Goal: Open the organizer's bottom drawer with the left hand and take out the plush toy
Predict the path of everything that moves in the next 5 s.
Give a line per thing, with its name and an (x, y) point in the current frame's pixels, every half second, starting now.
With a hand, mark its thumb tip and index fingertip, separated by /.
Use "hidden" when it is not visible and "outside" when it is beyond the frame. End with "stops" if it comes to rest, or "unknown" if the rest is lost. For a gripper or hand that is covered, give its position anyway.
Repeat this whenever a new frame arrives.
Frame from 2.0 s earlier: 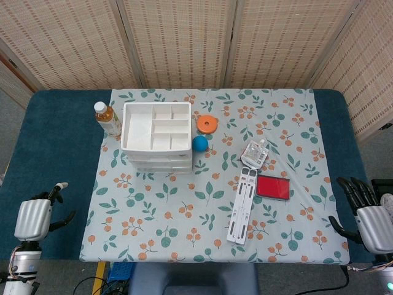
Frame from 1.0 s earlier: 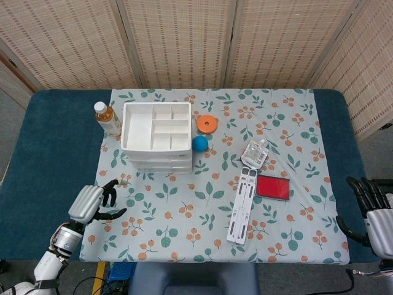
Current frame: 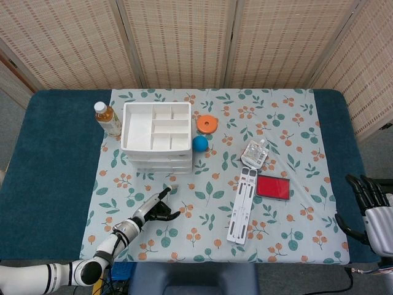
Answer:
left robot hand: (180, 213)/(176, 186) (180, 195)/(170, 176) (180, 189)/(170, 175) (180, 184)/(170, 174) (177, 179)/(168, 173) (172, 175)/(165, 172) (171, 173)/(165, 171) (171, 172)/(165, 170) (171, 171)/(165, 170) (171, 172)/(166, 171) (171, 178)/(167, 176)
right robot hand: (336, 214)/(347, 176) (338, 214)/(348, 176) (340, 215)/(351, 176) (342, 216)/(354, 177) (343, 216)/(355, 177) stops

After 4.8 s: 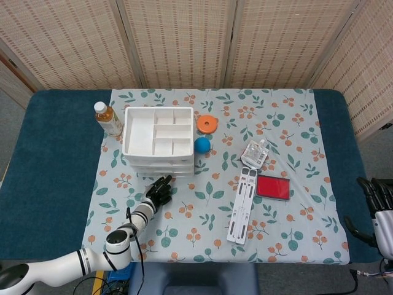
clear bottom drawer: (166, 165) (167, 170) (167, 171) (167, 171) (167, 171) (167, 171) (167, 171) (167, 171) (167, 171) (167, 171) (167, 175)
left robot hand: (171, 176)/(166, 174) (171, 181)/(168, 180) (172, 186)/(169, 185) (174, 193)/(171, 188) (168, 202)/(165, 184) (157, 205)/(153, 181) (150, 204)/(145, 179) (149, 203)/(145, 178) (149, 201)/(146, 177) (152, 201)/(149, 178) (152, 201)/(150, 181)

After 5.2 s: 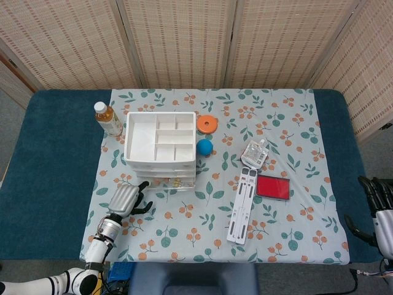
clear bottom drawer: (167, 177) (167, 185) (166, 192) stops
tan plush toy: (159, 177) (158, 184) (157, 191) (158, 193) (158, 194) stops
small gold trinket: (177, 183) (176, 192) (175, 200) stops
left robot hand: (152, 202)/(149, 183) (150, 208)/(149, 191) (149, 216)/(148, 199) (148, 219)/(148, 202) (148, 215)/(150, 196) (155, 202)/(163, 186) (159, 200)/(170, 186) (158, 201)/(171, 187) (155, 202)/(170, 186) stops
right robot hand: (346, 215)/(359, 177) (346, 215)/(359, 177) (346, 216)/(359, 177) (347, 215)/(360, 177) (350, 214)/(364, 174) (352, 214)/(366, 174) (351, 214)/(365, 175) stops

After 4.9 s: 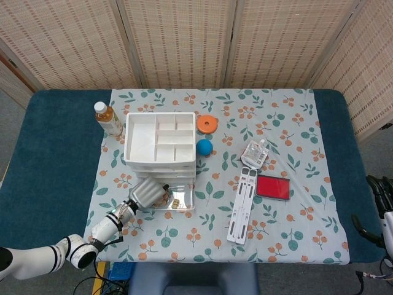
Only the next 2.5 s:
tan plush toy: (158, 196) (160, 197) (161, 197) (148, 197) (129, 195) (112, 194)
left robot hand: (154, 203)/(168, 187) (155, 205)/(169, 189) (157, 205)/(170, 188) (144, 205)/(152, 185) (126, 204)/(130, 182) (111, 203)/(112, 181)

